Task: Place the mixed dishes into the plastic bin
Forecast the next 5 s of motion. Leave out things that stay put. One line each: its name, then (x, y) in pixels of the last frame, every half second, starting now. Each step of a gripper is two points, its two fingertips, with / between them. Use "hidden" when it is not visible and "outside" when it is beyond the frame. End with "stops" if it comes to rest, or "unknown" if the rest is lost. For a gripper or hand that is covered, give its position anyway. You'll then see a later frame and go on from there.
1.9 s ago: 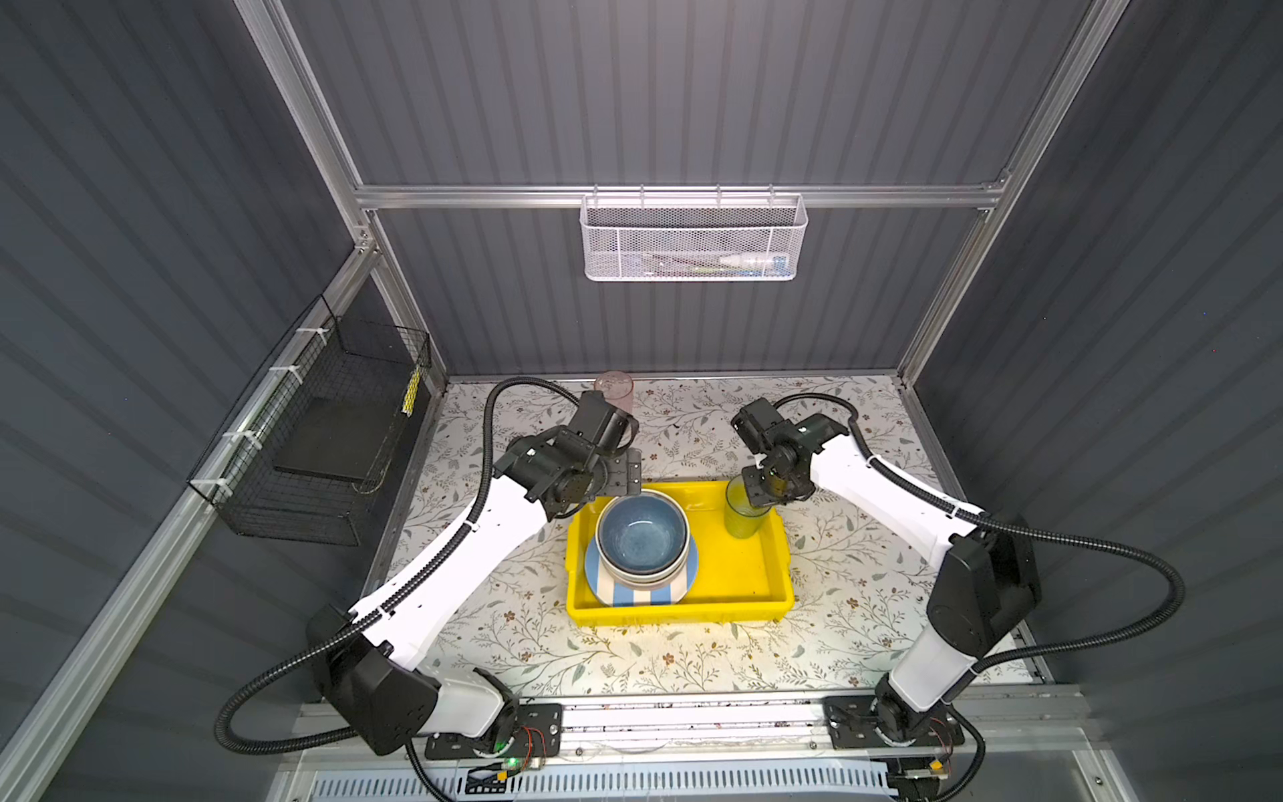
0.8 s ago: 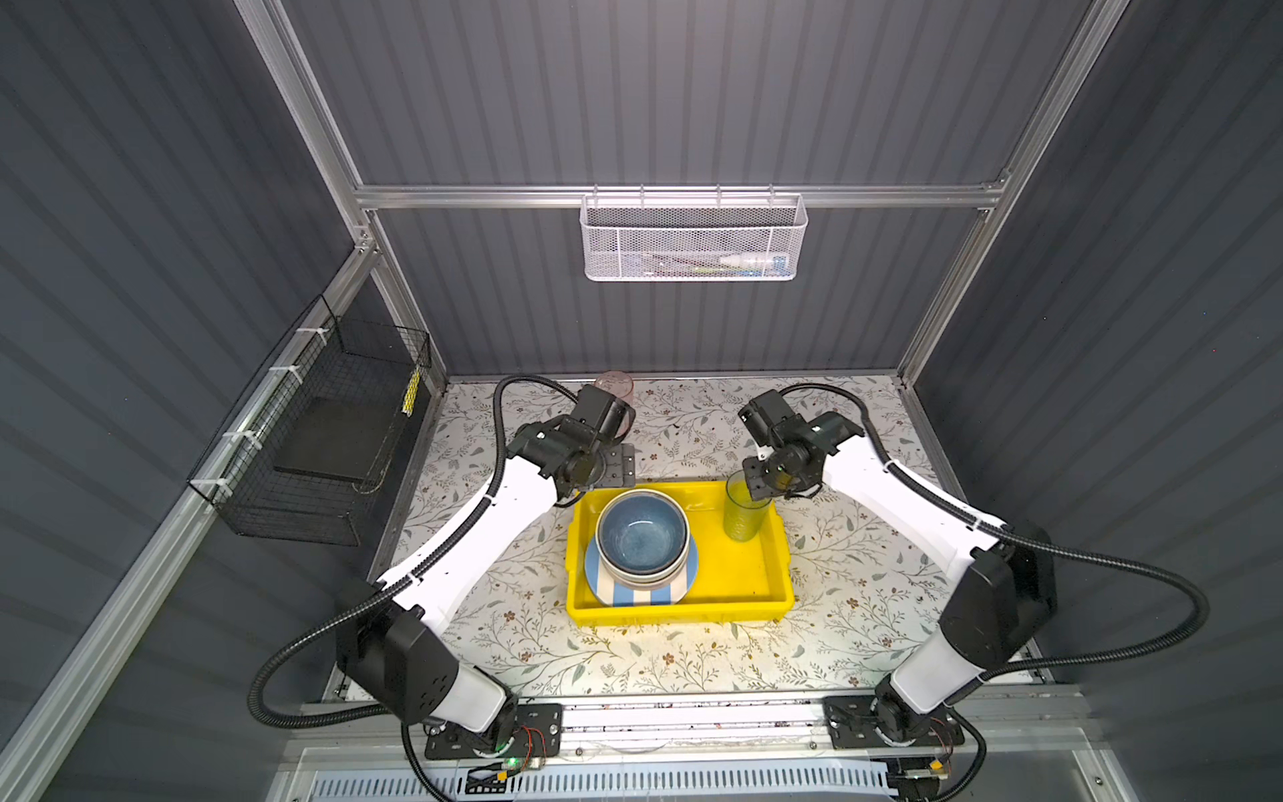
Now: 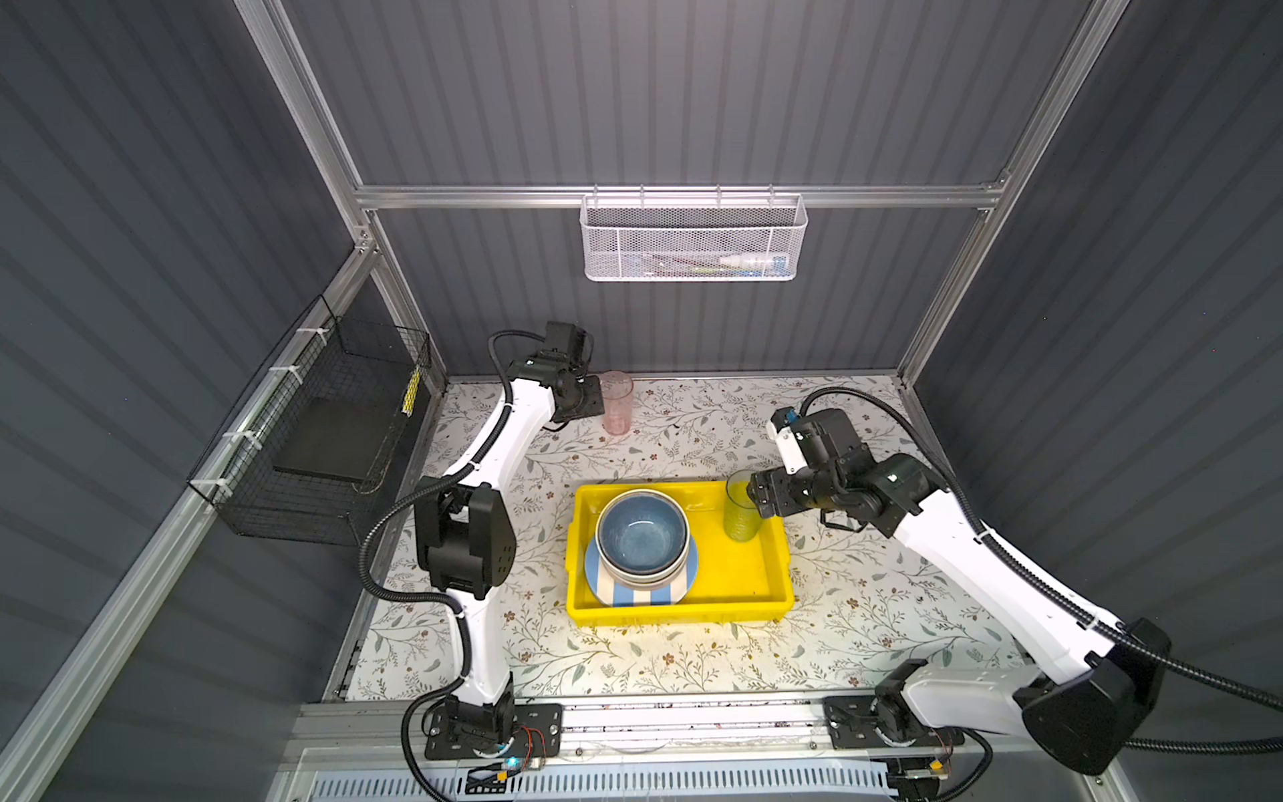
pink translucent cup: (615, 403) (615, 403) (612, 407) (608, 409) (605, 402) (625, 411) (660, 433) (676, 436) (679, 437) stops
robot's left gripper: (574, 408)/(597, 403) (583, 389)/(600, 384) (587, 401)/(596, 399) (586, 416)/(588, 415) (577, 403)/(579, 402) (605, 417)/(608, 417) (639, 437)/(642, 437) (656, 433)/(659, 433) (658, 434)/(661, 434) (661, 436)/(667, 437) (664, 440)/(675, 441)
robot's right gripper: (749, 491)/(792, 480) (757, 500)/(801, 488) (756, 501)/(800, 489) (754, 501)/(798, 489) (752, 494)/(792, 485) (718, 462)/(754, 453) (690, 443)/(724, 433) (689, 441)/(719, 434) (688, 428)/(705, 424) (696, 431)/(707, 428) (701, 435)/(708, 433)

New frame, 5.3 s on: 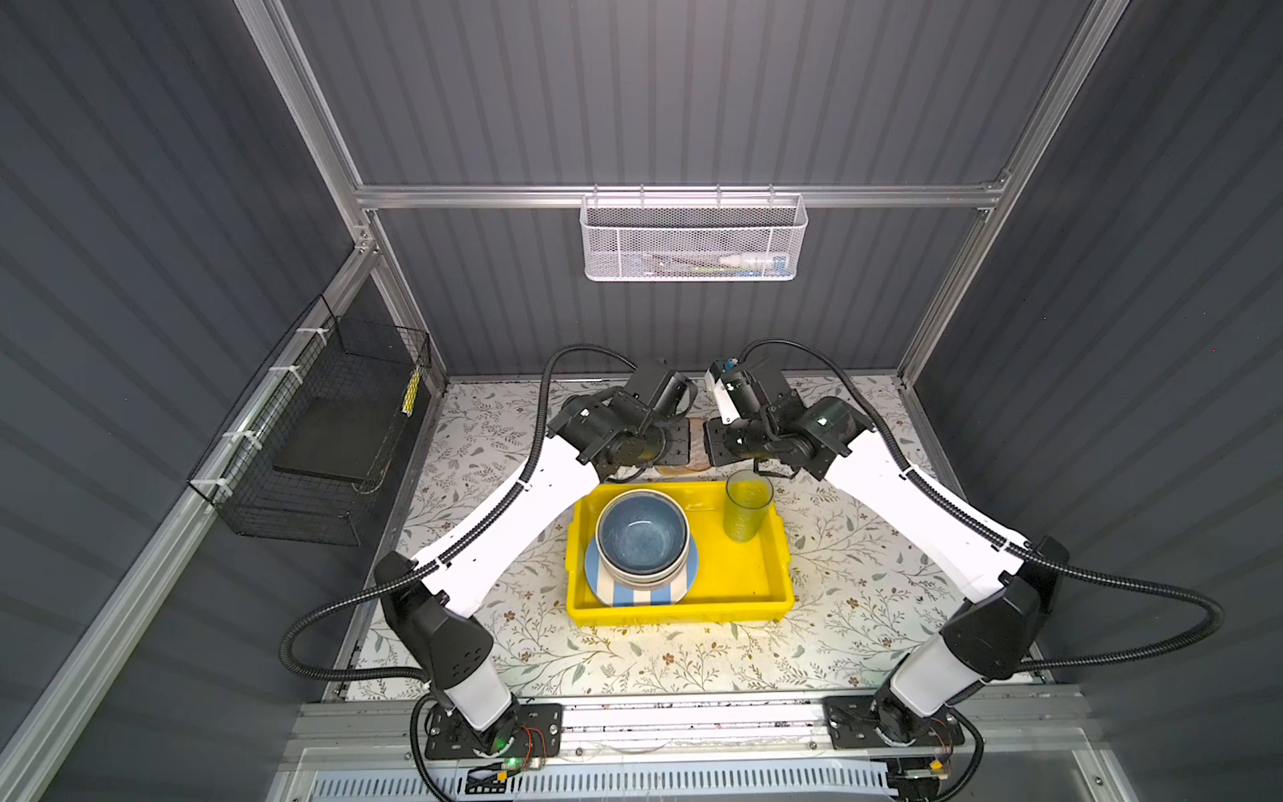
pink translucent cup: (688, 445) (697, 446) (712, 460) (742, 498) (766, 545) (766, 559) (764, 567) stops
robot's left gripper: (665, 443)/(682, 443) (668, 454)/(692, 454) (622, 452)/(674, 454) (544, 456)/(604, 454) (513, 466)/(573, 464) (495, 481)/(554, 476) (495, 481)/(553, 475) (493, 482)/(552, 476) (492, 482)/(550, 476) (490, 481)/(548, 474) (481, 464)/(538, 454)
robot's right gripper: (705, 440)/(710, 438) (711, 441)/(714, 440) (730, 453)/(733, 453) (774, 493)/(777, 492) (790, 534)/(792, 533) (784, 552)/(787, 551) (782, 562)/(785, 561) (780, 565)/(782, 564) (777, 569)/(785, 566) (772, 559)/(785, 554) (771, 495)/(809, 488)

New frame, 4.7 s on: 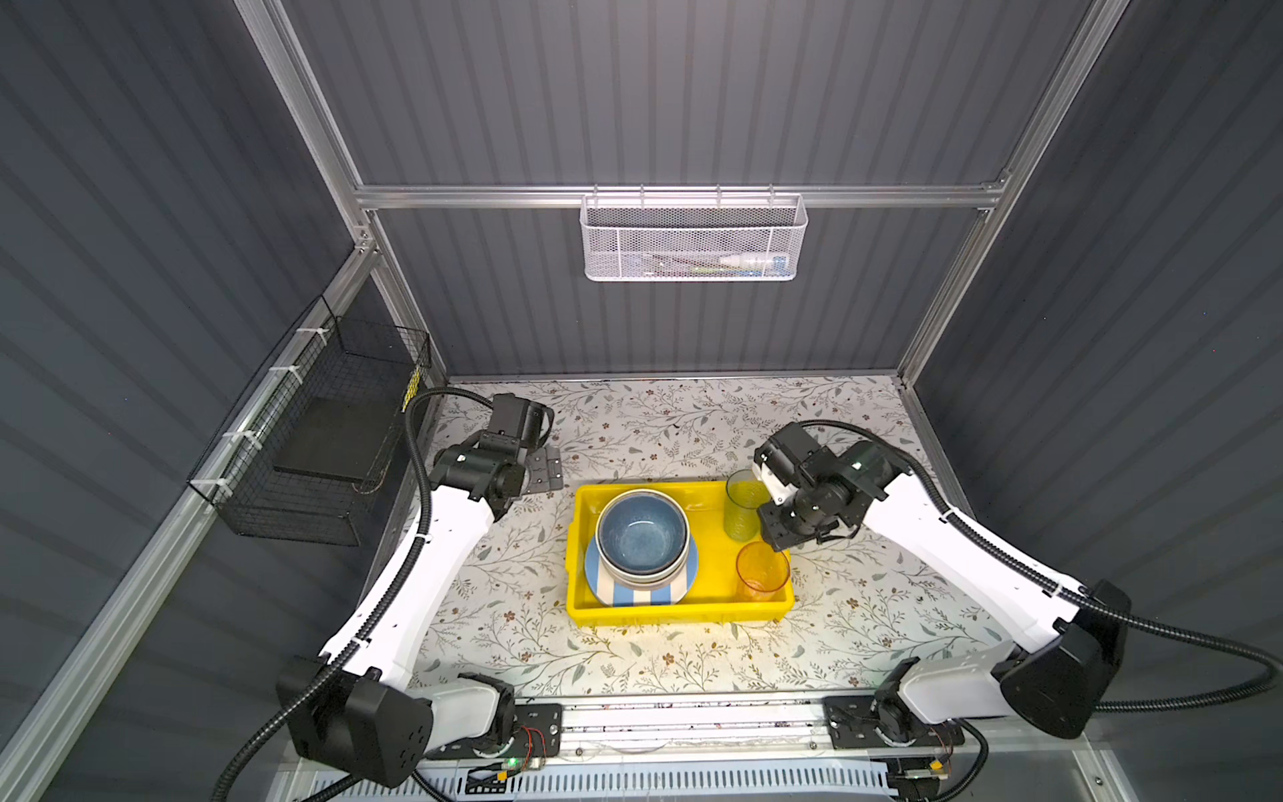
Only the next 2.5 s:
robot's right gripper: (764, 537)/(787, 529) (793, 462)/(840, 461) (832, 454)/(883, 461) (853, 480)/(903, 493) (845, 488)/(893, 499) (845, 474)/(893, 484)

